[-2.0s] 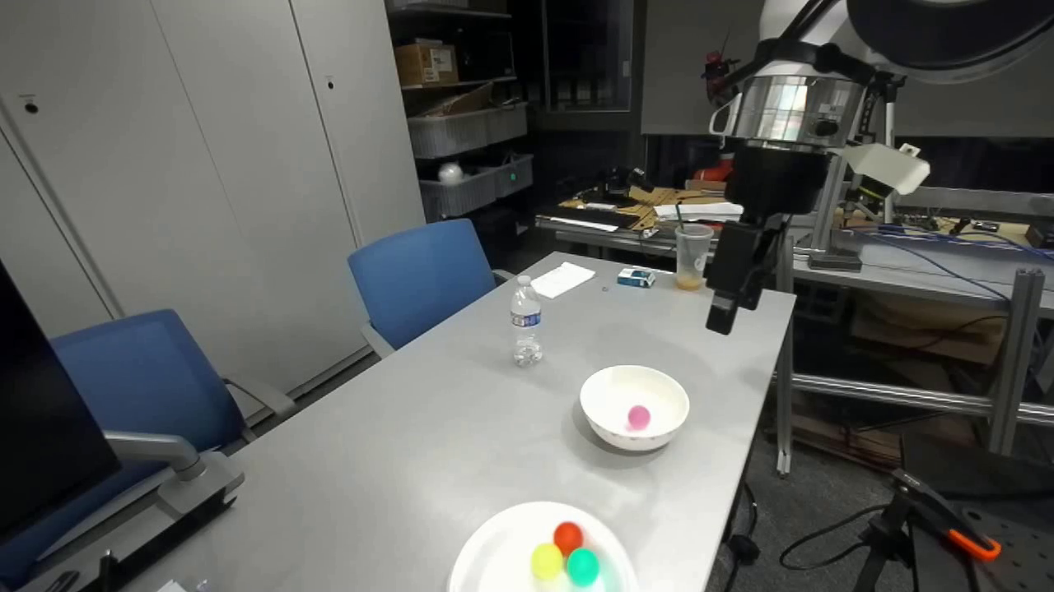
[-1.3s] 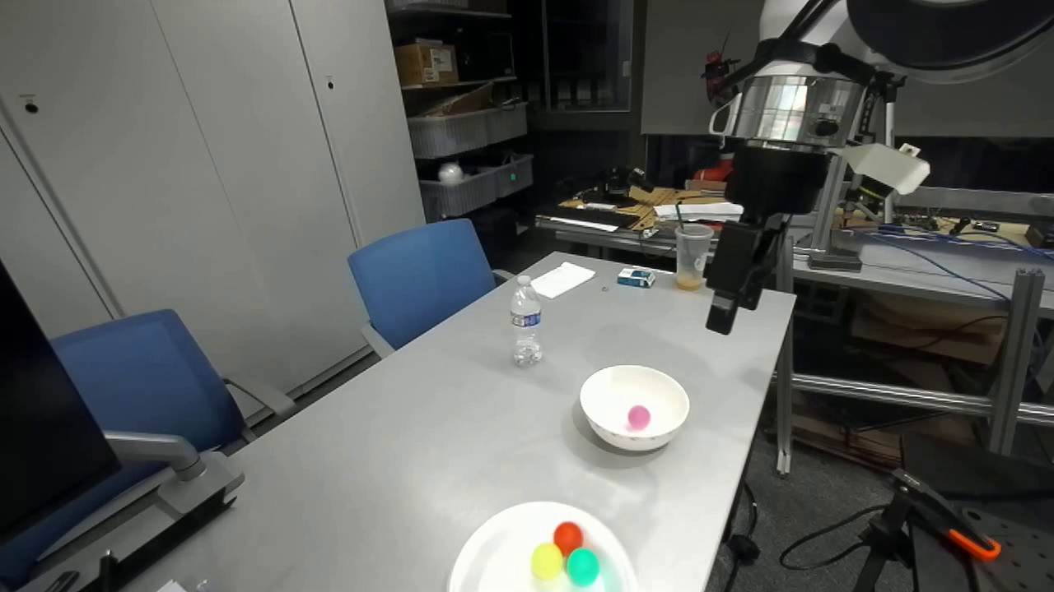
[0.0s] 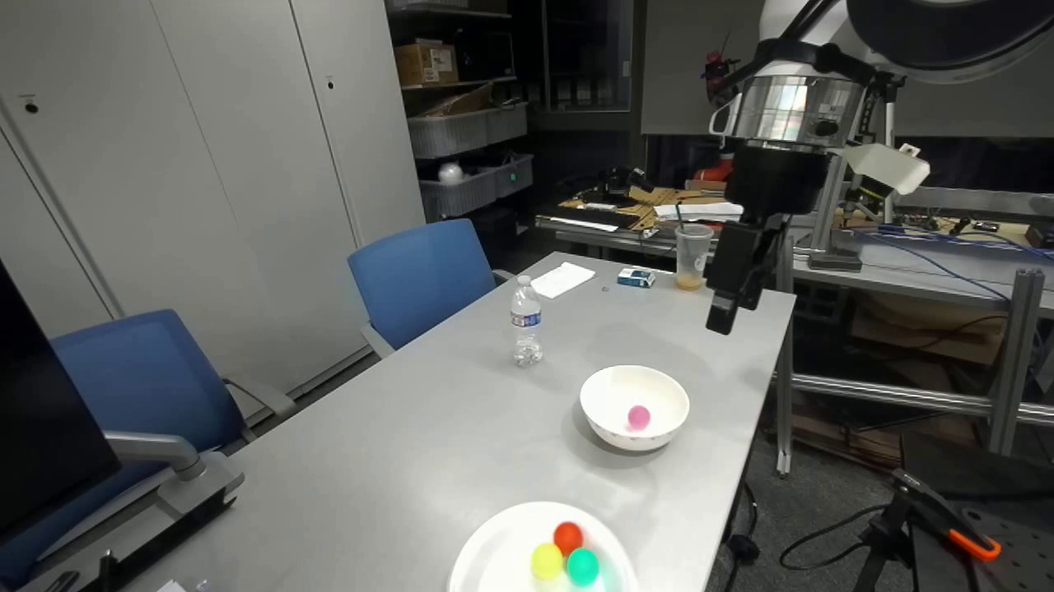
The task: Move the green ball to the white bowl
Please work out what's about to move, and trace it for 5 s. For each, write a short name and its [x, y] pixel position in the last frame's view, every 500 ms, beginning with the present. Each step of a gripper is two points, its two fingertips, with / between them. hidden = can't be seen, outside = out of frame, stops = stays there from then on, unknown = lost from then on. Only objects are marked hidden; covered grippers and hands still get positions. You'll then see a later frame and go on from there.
gripper: [745, 305]/[720, 328] [745, 305]/[720, 328] [745, 305]/[720, 328] [738, 360]/[715, 393] [736, 374]/[713, 410] [720, 406]/[704, 455] [678, 453]/[673, 514] [663, 462]/[658, 526] [665, 472]/[668, 539] [634, 491]/[639, 560] [611, 508]/[609, 576]

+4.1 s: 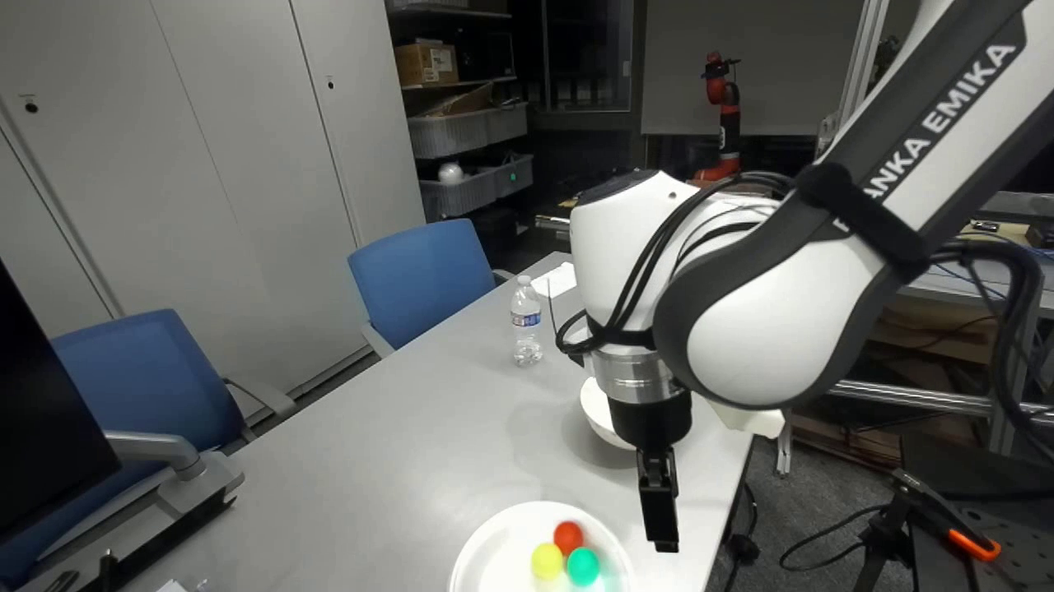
white plate: [543, 577] [543, 577] [543, 577] [543, 577] [543, 577] [545, 581] [545, 582] [545, 580] [544, 572] [543, 563] [542, 556]
yellow ball: [547, 561] [547, 561] [547, 561] [547, 561] [550, 557] [545, 563] [543, 564] [544, 562] [547, 553] [550, 545] [553, 537]
gripper: [663, 475]/[667, 543] [630, 493]/[634, 562] [609, 510]/[606, 577] [599, 524]/[590, 590] [590, 534]/outside [581, 541]/outside [578, 550]/outside [582, 542]/outside [589, 540]/outside [596, 554]/outside [596, 566]/outside

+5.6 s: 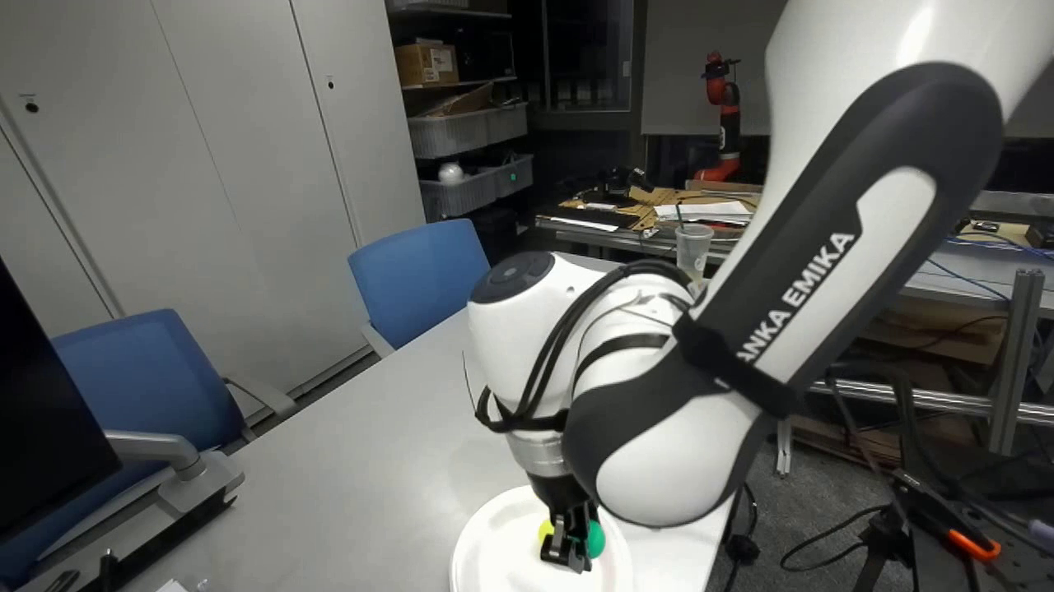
green ball: [586, 539] [586, 451] [587, 375] [591, 375] [617, 353] [638, 349] [635, 362] [625, 368] [629, 394] [625, 403] [621, 408]
gripper: [591, 530]/[584, 565] [577, 432]/[569, 458] [589, 369]/[579, 389] [591, 372]/[581, 392] [615, 345]/[604, 362] [648, 347]/[636, 362] [636, 361]/[624, 375] [629, 367]/[616, 381] [630, 364]/[611, 384] [636, 356]/[606, 384] [631, 346]/[599, 373]

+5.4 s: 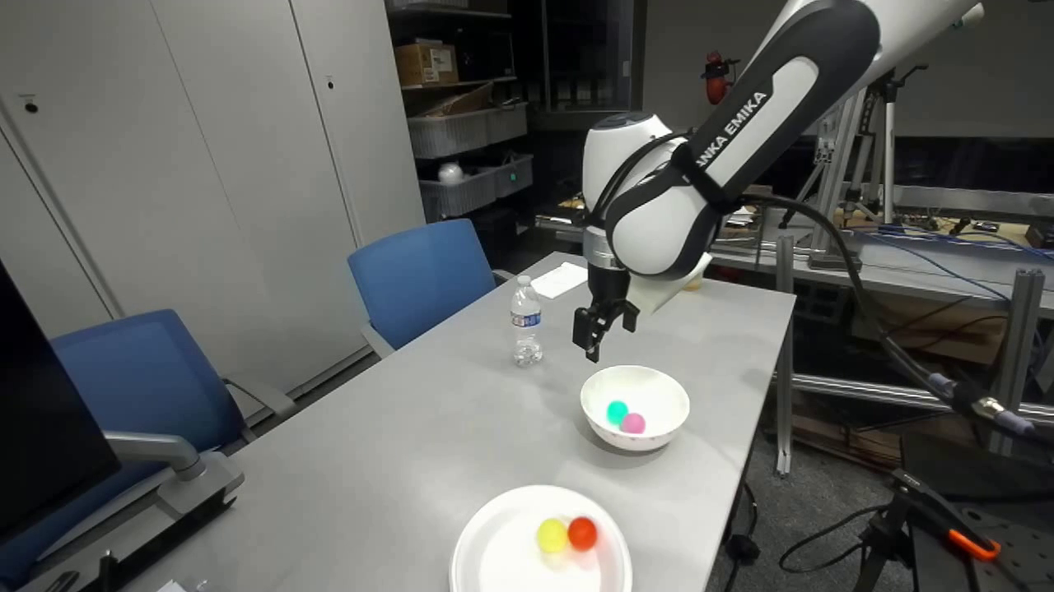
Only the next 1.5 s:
gripper: [628, 330]/[595, 358] [644, 317]/[609, 348] [658, 317]/[624, 351] [658, 318]/[624, 352]

